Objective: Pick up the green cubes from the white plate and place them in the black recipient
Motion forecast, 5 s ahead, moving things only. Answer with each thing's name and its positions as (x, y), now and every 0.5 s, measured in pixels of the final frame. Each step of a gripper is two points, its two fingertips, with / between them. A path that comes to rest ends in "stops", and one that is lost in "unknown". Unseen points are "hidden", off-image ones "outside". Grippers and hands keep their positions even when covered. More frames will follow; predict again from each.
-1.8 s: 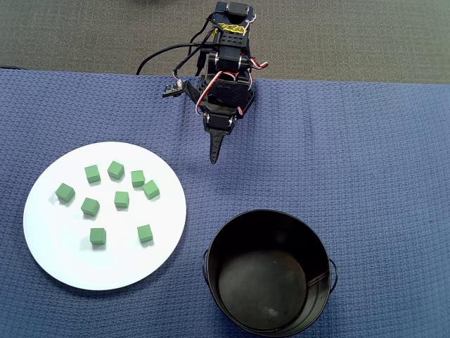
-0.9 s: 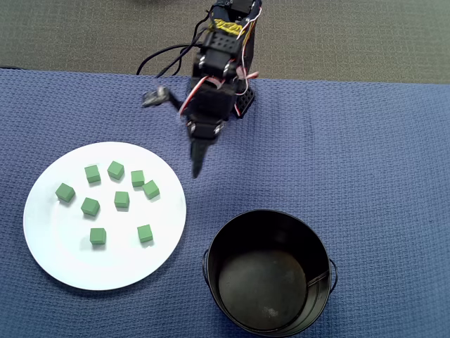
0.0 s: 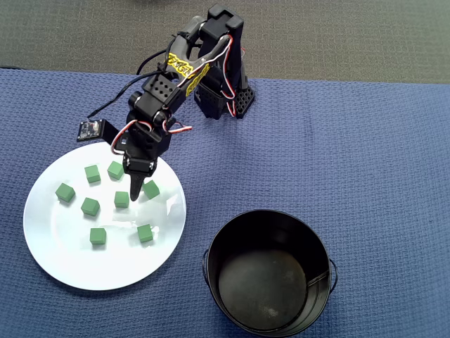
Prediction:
green cube: (122, 199) (122, 199) (122, 199) (122, 199) (122, 199) (154, 191) (187, 184) (222, 233) (257, 282) (264, 292) (264, 292)
gripper: (135, 183)/(134, 194) (130, 192)/(127, 204) (127, 193)/(124, 204) (124, 194)/(122, 204) (120, 197)/(120, 199) (113, 167)/(112, 169) (183, 182)/(183, 184) (255, 252)/(256, 254) (269, 254)/(277, 269) (172, 193)/(173, 194) (120, 206)/(120, 211)

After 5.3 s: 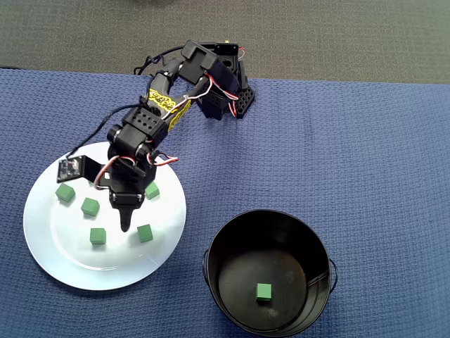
green cube: (145, 233) (145, 233) (145, 233) (145, 232) (144, 221) (162, 194) (232, 220) (250, 265) (239, 268) stops
gripper: (125, 212)/(125, 224) (137, 221)/(141, 234) (137, 227)/(143, 240) (139, 226)/(144, 237) (138, 227)/(139, 230) (156, 185)/(157, 187) (249, 209)/(251, 211) (256, 233)/(269, 252) (182, 191)/(182, 193) (131, 186)/(131, 186) (94, 182)/(101, 188)

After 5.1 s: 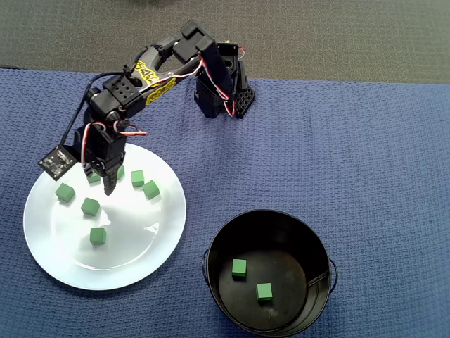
green cube: (90, 206) (90, 206) (90, 206) (90, 206) (90, 206) (90, 206) (92, 191) (95, 175) (165, 195) (248, 244) (282, 278)
gripper: (89, 182)/(99, 191) (89, 184)/(106, 195) (87, 191)/(104, 201) (81, 198)/(99, 208) (79, 204)/(98, 214) (78, 206)/(95, 215) (75, 209)/(77, 210) (88, 178)/(90, 180) (156, 191)/(156, 193) (254, 237)/(255, 239) (269, 242)/(292, 267)

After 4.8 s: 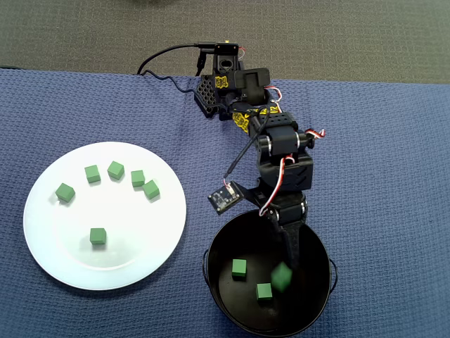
green cube: (281, 277) (282, 281) (284, 285) stops
green cube: (93, 173) (93, 173) (93, 173) (91, 175) (88, 176) (83, 177) (83, 177) (83, 177) (84, 176) (86, 175) (86, 170)
gripper: (275, 248)/(285, 260) (199, 220)/(221, 248) (116, 190)/(118, 218) (107, 178)/(106, 198) (87, 174)/(85, 197) (84, 175)/(83, 198) (85, 174)/(83, 196) (84, 173)/(82, 191) (84, 173)/(83, 183) (83, 173)/(82, 176) (82, 171)/(82, 173)

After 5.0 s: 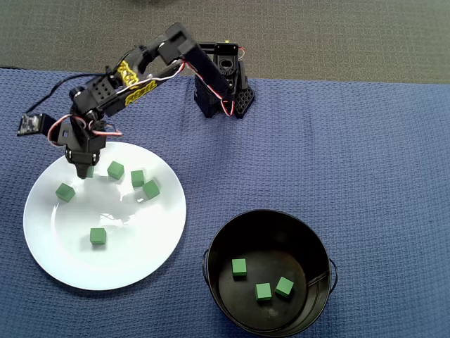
green cube: (86, 170) (134, 171) (212, 208) (265, 267) (259, 275) stops
gripper: (82, 170)/(82, 172) (118, 164)/(117, 166) (214, 205)/(214, 207) (261, 246)/(273, 263) (193, 216)/(194, 220) (95, 183)/(86, 197) (83, 186)/(71, 201) (76, 189)/(67, 202) (75, 191)/(68, 204) (69, 187)/(62, 198) (68, 187)/(63, 194)

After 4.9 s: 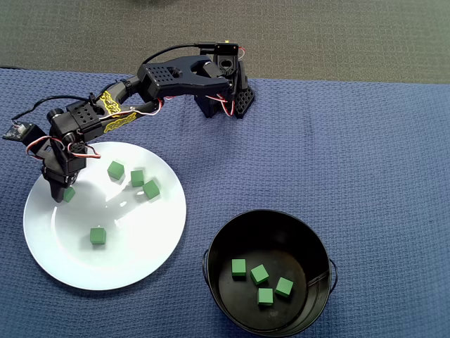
green cube: (66, 193) (70, 189) (113, 185) (156, 181) (206, 201) (235, 257) (245, 286) (244, 294) stops
gripper: (69, 187)/(63, 195) (67, 187)/(66, 189) (66, 163)/(64, 165) (142, 171)/(141, 173) (197, 201)/(198, 203) (247, 243)/(251, 253) (207, 233)/(210, 246) (97, 207)/(99, 220) (58, 215)/(73, 232) (56, 224)/(72, 241) (70, 233)/(88, 249)

